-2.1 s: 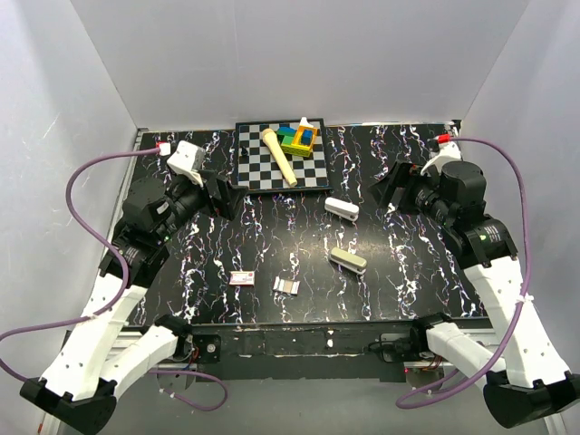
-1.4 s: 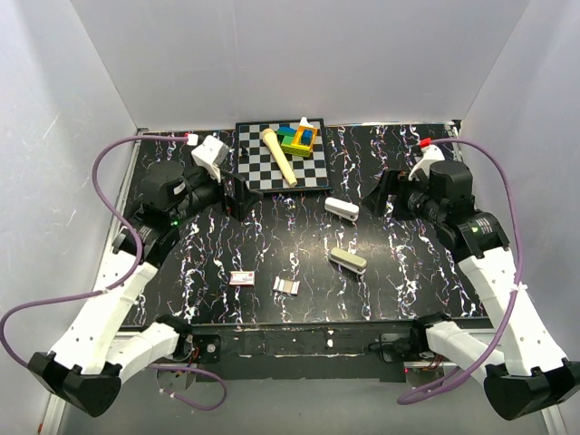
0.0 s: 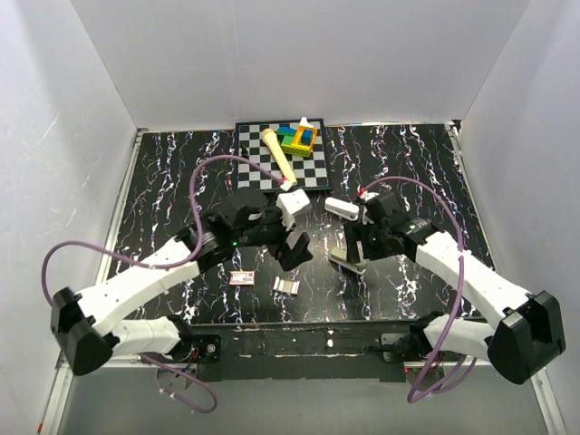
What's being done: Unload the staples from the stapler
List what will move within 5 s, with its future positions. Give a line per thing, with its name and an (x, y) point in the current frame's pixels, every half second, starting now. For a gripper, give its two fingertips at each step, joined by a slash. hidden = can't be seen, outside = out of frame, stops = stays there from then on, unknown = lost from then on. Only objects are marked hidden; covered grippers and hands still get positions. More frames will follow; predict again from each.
beige stapler: (348, 261) (348, 261) (348, 261) (348, 261) (348, 261) (321, 244) (293, 232) (270, 242) (266, 245) stops
robot's left gripper: (297, 228)/(312, 256) (275, 237)/(291, 266) (271, 246)/(286, 275) (268, 247)/(284, 277) (269, 248)/(284, 277) (270, 252)/(284, 281) (269, 253)/(283, 283) (268, 253)/(281, 284) (268, 253)/(281, 284) (269, 253)/(282, 284) (266, 254)/(278, 287)
robot's right gripper: (348, 258)/(374, 253) (335, 262)/(354, 247) (340, 265)/(355, 247) (346, 268)/(356, 255) (347, 263)/(354, 255) (329, 245)/(334, 236) (295, 237)/(296, 227) (274, 244)/(272, 234) (270, 248)/(268, 238) (268, 249)/(265, 236) (276, 245)/(274, 223)

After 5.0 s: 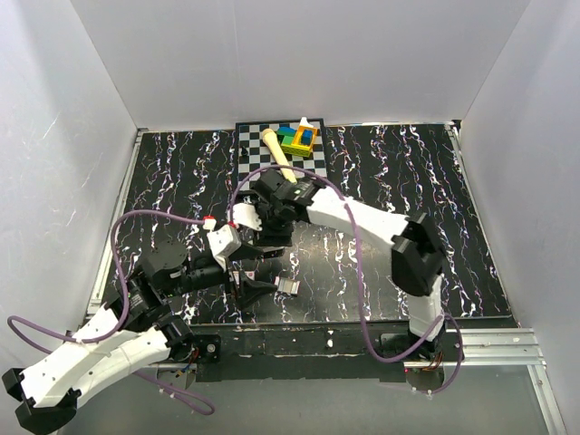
white stapler: hidden (342, 209) (342, 209) (342, 209) (342, 209) (342, 209) (340, 209) (328, 210) (298, 208) (278, 218) (259, 229)
robot's left gripper: (266, 254)/(278, 286) (267, 254)/(279, 287) (270, 256)/(280, 290) (272, 260)/(280, 294) stops
robot's right gripper: (276, 245)/(273, 224) (314, 215)/(318, 193) (331, 206)/(338, 187) (334, 202)/(343, 184) (337, 210)/(345, 192) (338, 213)/(346, 197) (340, 214)/(344, 207) (330, 215)/(333, 206) (297, 211)/(298, 201) (275, 223)/(273, 214) (261, 233)/(259, 223)

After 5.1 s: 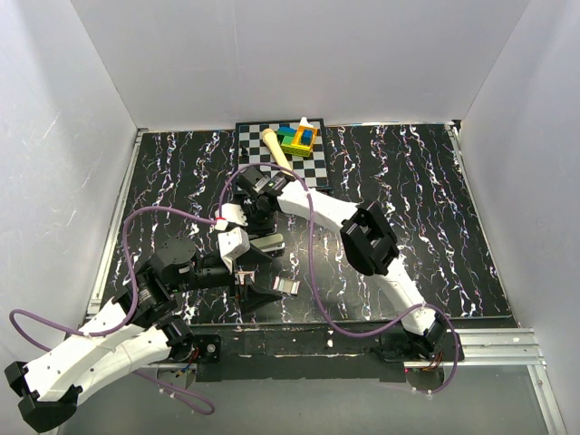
beige stapler: (266, 245) (266, 245) (266, 245) (266, 245) (266, 245) (266, 245) (266, 245) (266, 245) (266, 246) (277, 245) (289, 255)
robot's left gripper: (275, 262)/(283, 296) (275, 262)/(283, 295) (272, 258)/(281, 291) (265, 241)/(283, 270) (275, 227)/(293, 253) (277, 234)/(289, 257) (273, 232)/(287, 254) (272, 235)/(284, 253) (273, 241)/(277, 247) (283, 238)/(286, 244) (298, 247)/(300, 254)
robot's right gripper: (261, 235)/(259, 225) (257, 234)/(253, 218) (269, 221)/(266, 192) (315, 221)/(333, 192) (333, 243)/(358, 222) (327, 262)/(348, 242) (322, 269)/(341, 248) (318, 271)/(336, 250) (317, 274)/(335, 254) (323, 271)/(340, 253) (332, 276)/(345, 254)

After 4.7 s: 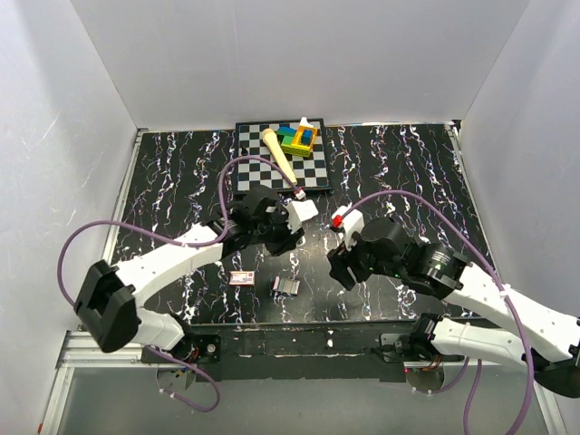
beige stapler: (285, 244) (292, 264) (291, 274) (290, 277) (289, 279) (286, 283) (285, 284) (283, 285) (282, 285) (287, 282) (291, 277)
robot's left gripper: (292, 239)/(296, 246) (298, 260)/(299, 268) (298, 273)/(298, 281) (298, 274)/(297, 282) (297, 276)/(295, 284) (294, 279)/(293, 288) (294, 278)/(293, 287) (292, 278)/(291, 287) (289, 271)/(289, 280) (293, 270)/(293, 278) (294, 263)/(294, 272)
robot's right gripper: (330, 274)/(347, 254) (327, 283)/(334, 259) (309, 283)/(313, 259) (298, 285)/(300, 262) (298, 278)/(298, 276) (297, 284)/(297, 282) (297, 285)/(298, 284) (296, 287)/(297, 286) (307, 303)/(307, 301) (312, 296)/(312, 295) (317, 288)/(319, 284)

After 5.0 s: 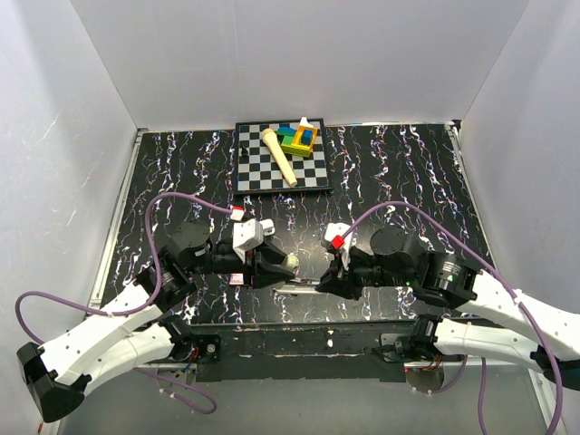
beige stapler: (291, 276) (292, 257) (300, 244) (307, 237) (308, 232) (308, 230) (309, 225) (307, 212) (308, 208) (300, 209) (278, 217)
robot's left gripper: (294, 263)/(294, 272) (292, 246)/(294, 254) (298, 233)/(302, 240) (307, 225)/(312, 231) (310, 221)/(315, 225) (310, 217)/(315, 220) (311, 212)/(317, 215) (315, 189)/(322, 192) (316, 187)/(322, 189) (308, 187)/(315, 190) (286, 196)/(293, 199)
robot's right gripper: (318, 287)/(319, 283) (331, 288)/(334, 278) (333, 246)/(333, 246) (331, 217)/(331, 217) (318, 223)/(318, 223) (314, 231)/(314, 231) (312, 233)/(312, 233) (309, 245)/(309, 245) (310, 243)/(310, 243) (335, 234)/(335, 234) (341, 215)/(341, 215)

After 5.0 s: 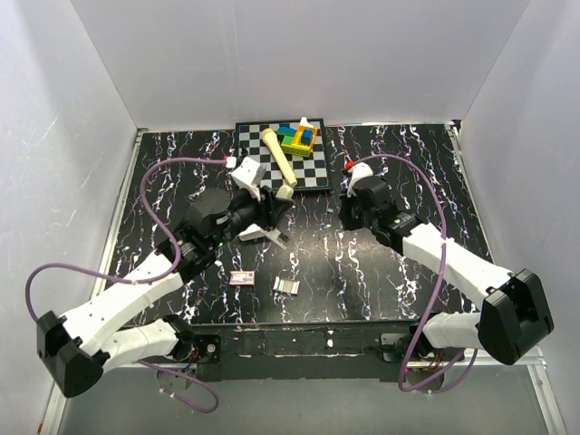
beige stapler: (277, 217) (270, 245) (261, 251) (259, 256) (258, 259) (257, 257) (262, 263) (268, 271) (274, 279) (273, 283) (274, 291)
robot's left gripper: (285, 197)/(292, 201) (278, 224)/(283, 230) (268, 226)/(271, 233) (264, 228)/(266, 235) (261, 233)/(263, 240) (264, 241)/(266, 249) (266, 246)/(268, 254) (279, 259)/(279, 267) (282, 268)/(281, 277) (284, 274)/(282, 283) (287, 288)/(284, 298)
robot's right gripper: (340, 215)/(340, 215) (313, 250)/(313, 250) (279, 287)/(279, 287) (268, 284)/(268, 284) (271, 278)/(271, 278) (272, 268)/(272, 268) (281, 268)/(281, 268) (287, 280)/(287, 280) (294, 290)/(294, 290) (287, 285)/(287, 285) (285, 296)/(285, 296)

